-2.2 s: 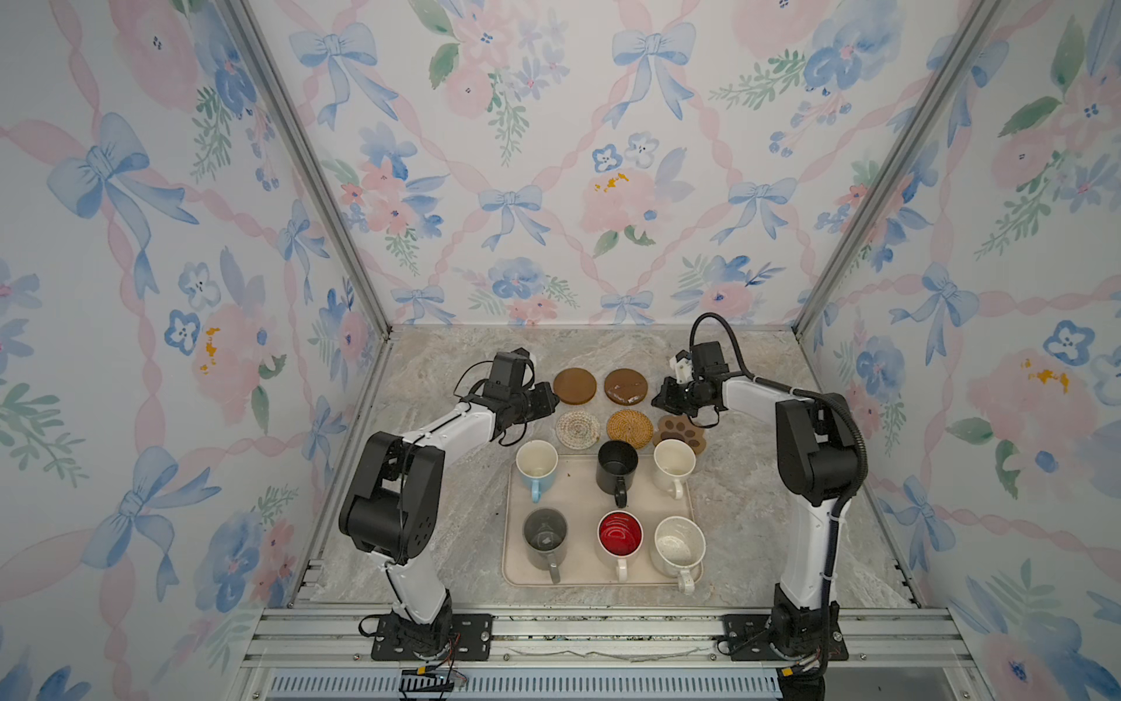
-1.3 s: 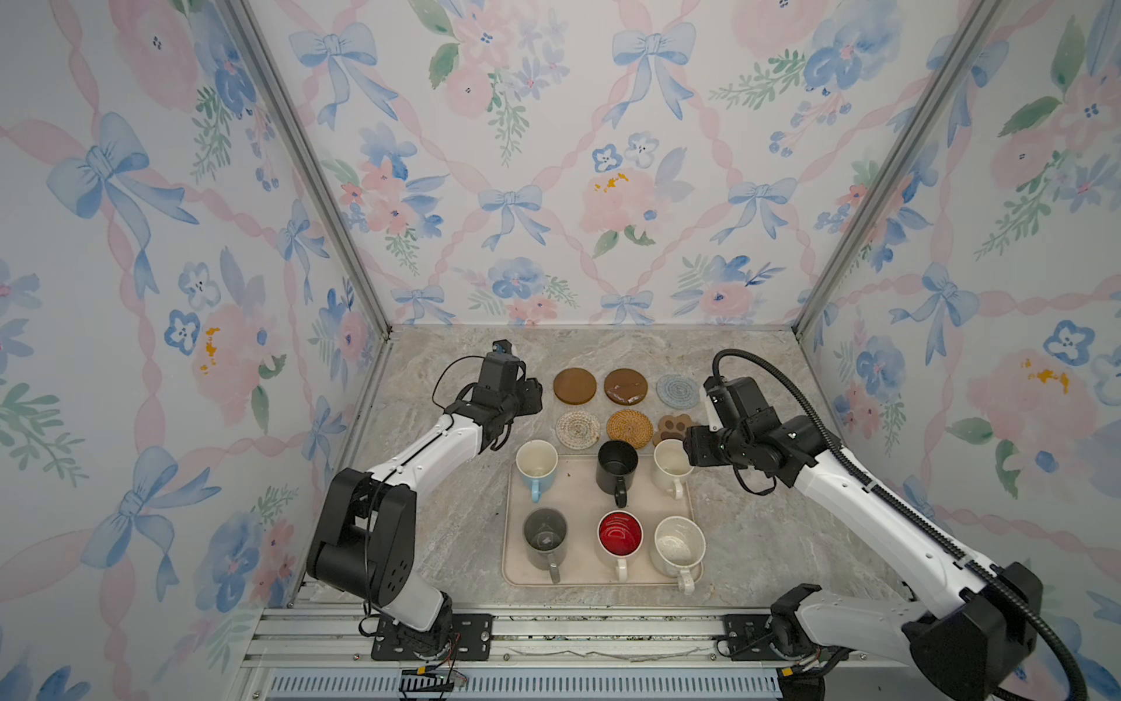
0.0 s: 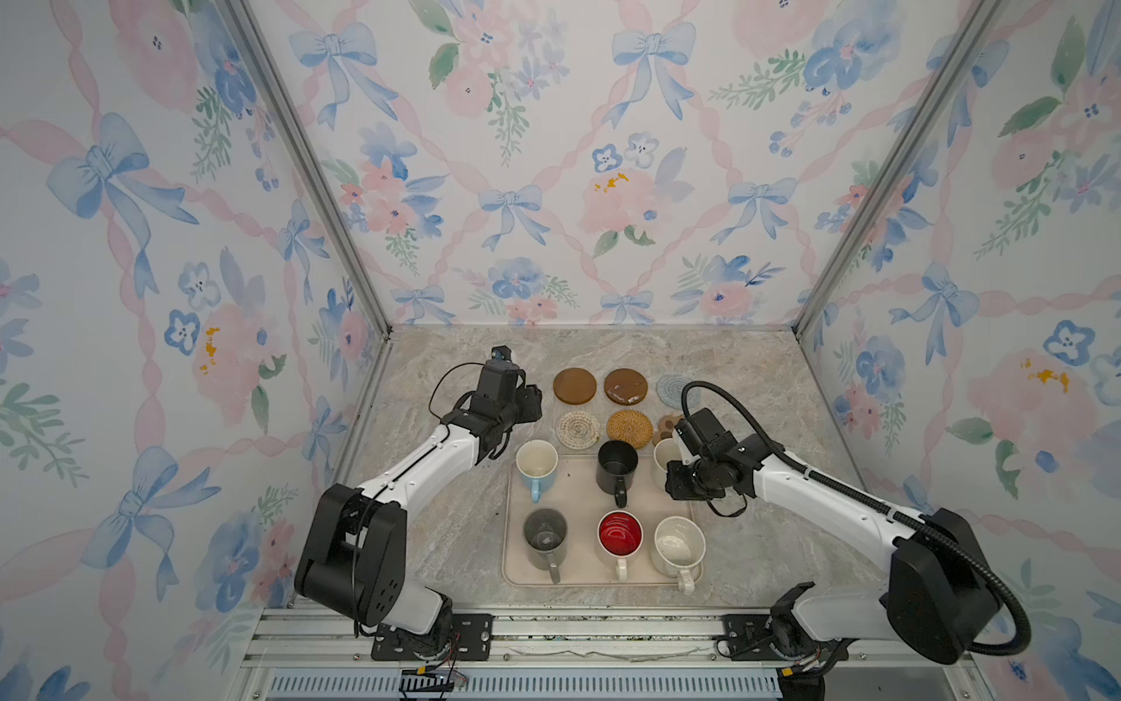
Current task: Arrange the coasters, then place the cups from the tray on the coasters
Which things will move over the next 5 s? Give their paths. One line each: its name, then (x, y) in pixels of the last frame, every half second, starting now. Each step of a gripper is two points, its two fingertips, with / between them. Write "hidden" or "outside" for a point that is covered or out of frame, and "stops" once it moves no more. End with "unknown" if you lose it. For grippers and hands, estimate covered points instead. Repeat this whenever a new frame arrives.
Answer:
small cream mug: (674, 464) (679, 461) (686, 433) (697, 381) (692, 368) stops
robot's left gripper: (516, 399)/(539, 395) (516, 399)/(539, 395) (516, 399)/(539, 395) (517, 399)/(539, 396) (514, 403)/(537, 399) (513, 404)/(536, 401) (513, 405)/(536, 401) (513, 405)/(537, 401) (512, 407)/(535, 404) (514, 430)/(538, 429) (521, 474)/(544, 475)
robot's right gripper: (666, 489)/(678, 489) (674, 488)/(679, 488) (681, 463)/(685, 463) (694, 402)/(699, 402) (691, 390)/(696, 390) (687, 386)/(691, 386) (687, 391)/(691, 391) (684, 394)/(691, 394) (680, 397)/(698, 396) (688, 399)/(709, 400) (684, 406)/(705, 409)

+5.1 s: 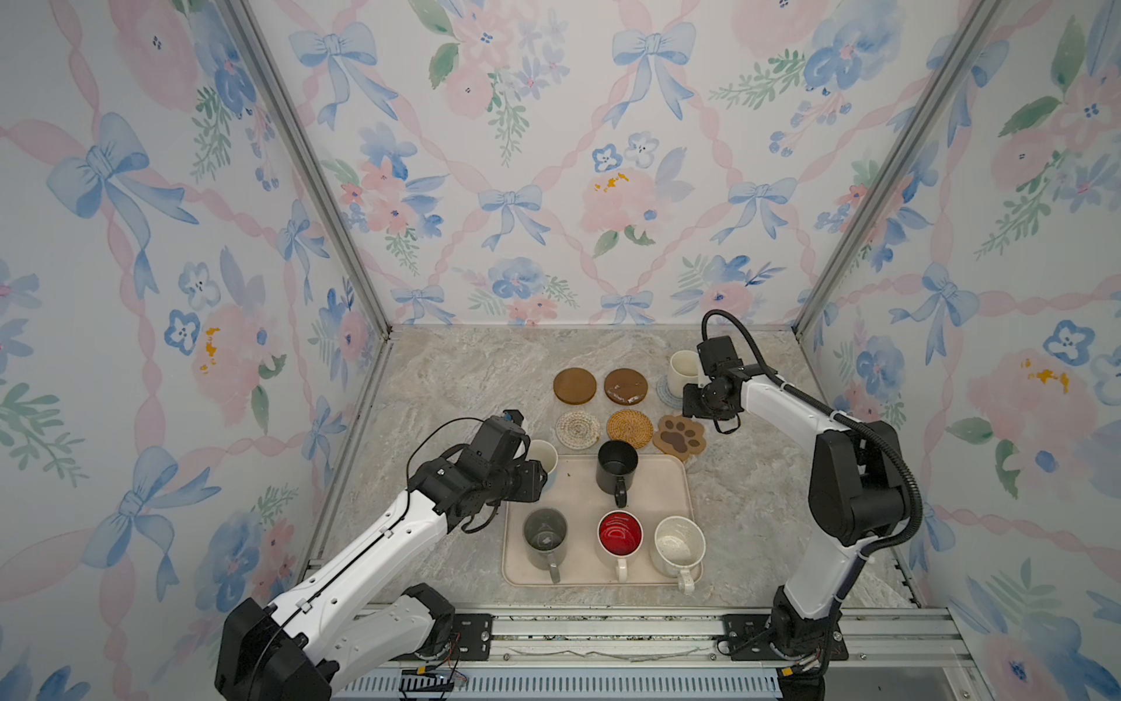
light blue mug: (538, 466) (538, 466) (538, 466) (538, 464) (539, 459) (542, 446) (554, 405) (564, 372) (570, 363) stops
robot's left gripper: (522, 478)/(544, 479) (523, 492)/(545, 492) (523, 489)/(541, 489) (526, 489)/(539, 489) (530, 484)/(532, 484) (534, 471)/(536, 472) (550, 430)/(552, 430) (560, 387)/(562, 387) stops

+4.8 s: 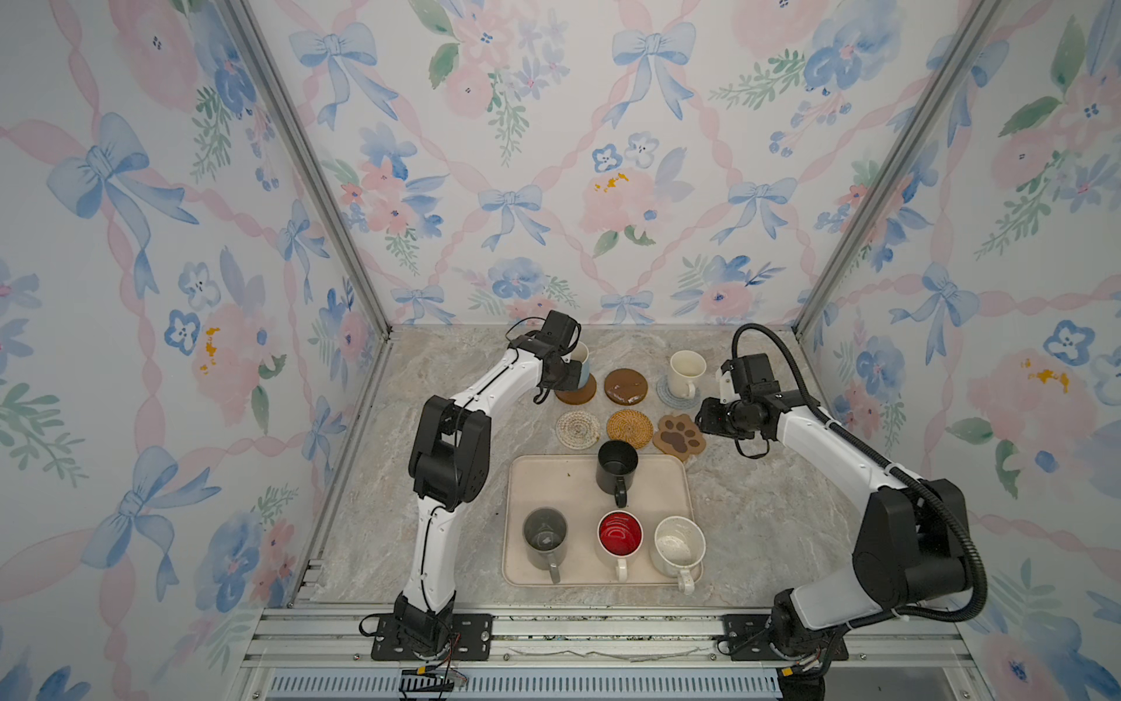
robot's left gripper: (566, 380)/(568, 381) (566, 383)/(568, 383) (566, 383)/(568, 383) (563, 377)/(574, 379) (560, 376)/(577, 379) (562, 372)/(581, 375) (558, 374)/(578, 377) (541, 394)/(562, 396) stops
robot's right gripper: (696, 420)/(714, 424) (694, 421)/(712, 424) (693, 422)/(710, 426) (692, 422)/(709, 426) (692, 421)/(711, 425) (672, 427)/(693, 428) (649, 437)/(670, 436) (623, 460)/(644, 455) (614, 484)/(636, 476) (614, 497)/(635, 491) (614, 496)/(630, 491)

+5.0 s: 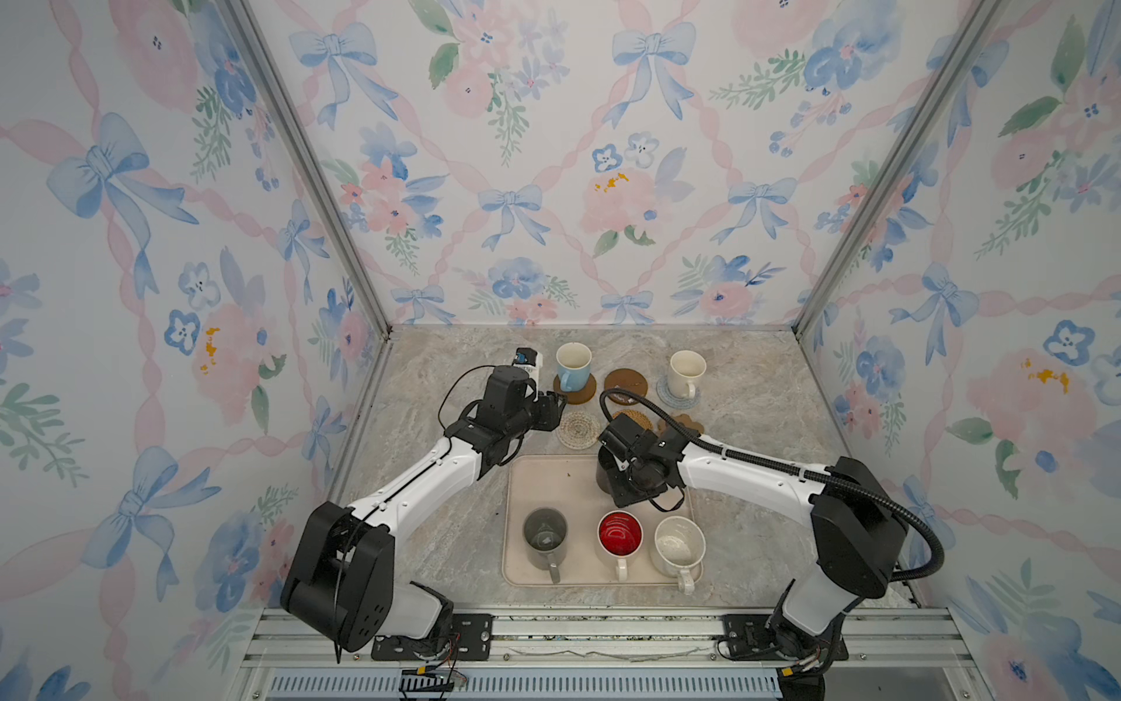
black mug: (617, 470) (617, 470) (618, 465) (626, 432) (632, 400) (633, 381) (632, 369) stops
robot's right gripper: (614, 495)/(629, 491) (619, 494)/(625, 493) (625, 489)/(631, 487) (632, 457)/(638, 456) (640, 416)/(645, 415) (640, 390)/(645, 389) (634, 382)/(640, 381) stops

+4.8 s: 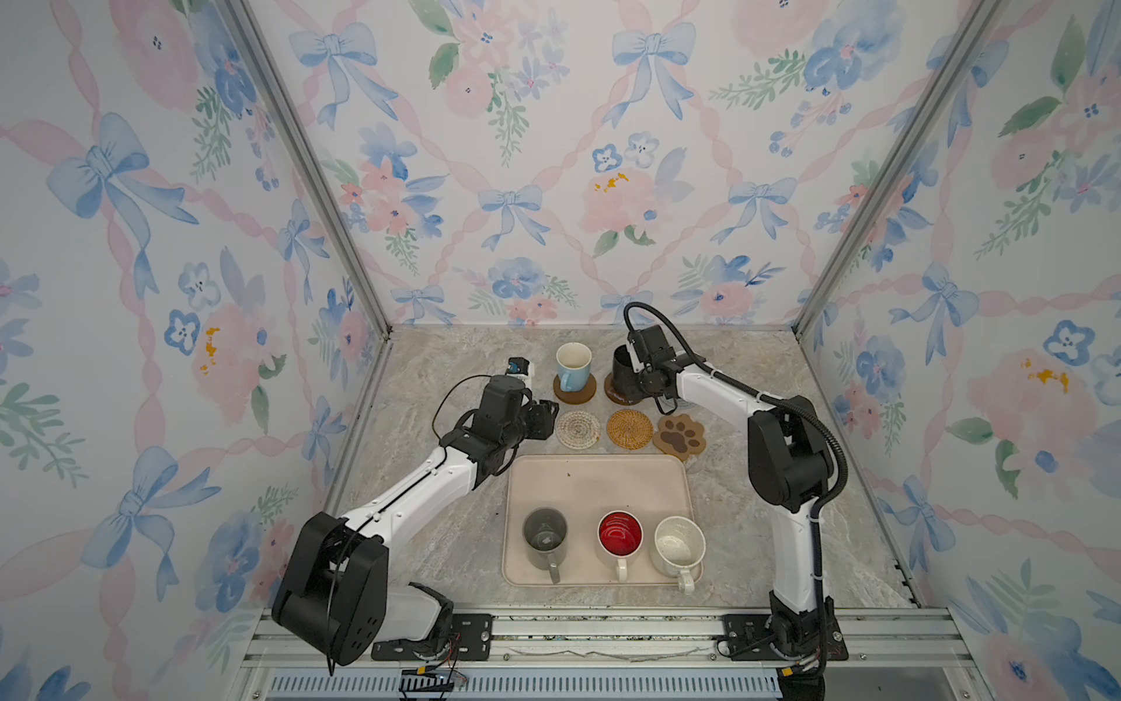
robot's left gripper: (535, 407)/(556, 408) (533, 408)/(554, 408) (544, 433)/(566, 438) (542, 487)/(561, 492) (544, 527)/(560, 532) (548, 558)/(563, 562) (546, 569)/(564, 570) (541, 563)/(560, 561) (534, 565)/(553, 562) (532, 554)/(546, 552) (538, 543)/(551, 542)
robot's right gripper: (633, 385)/(638, 383) (627, 388)/(643, 385) (634, 368)/(654, 365) (620, 368)/(640, 366) (622, 368)/(643, 367) (621, 369)/(641, 368) (623, 374)/(644, 373) stops

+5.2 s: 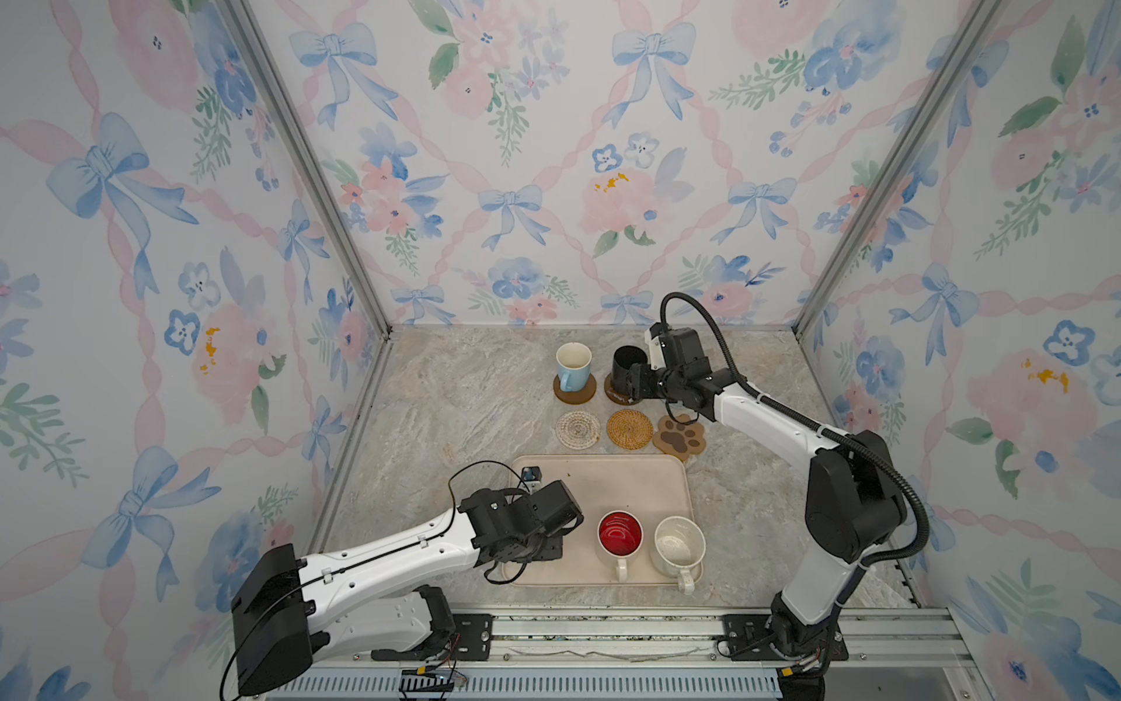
gray mug: (559, 520) (557, 515) (554, 510) (555, 506) (558, 502) (563, 489) (574, 449) (583, 426) (590, 406) stops
robot's left gripper: (538, 543)/(551, 542) (535, 537)/(546, 536) (531, 534)/(541, 533) (527, 533)/(538, 532) (533, 528)/(536, 528) (539, 516)/(542, 516) (548, 471)/(551, 471) (569, 440)/(571, 440) stops

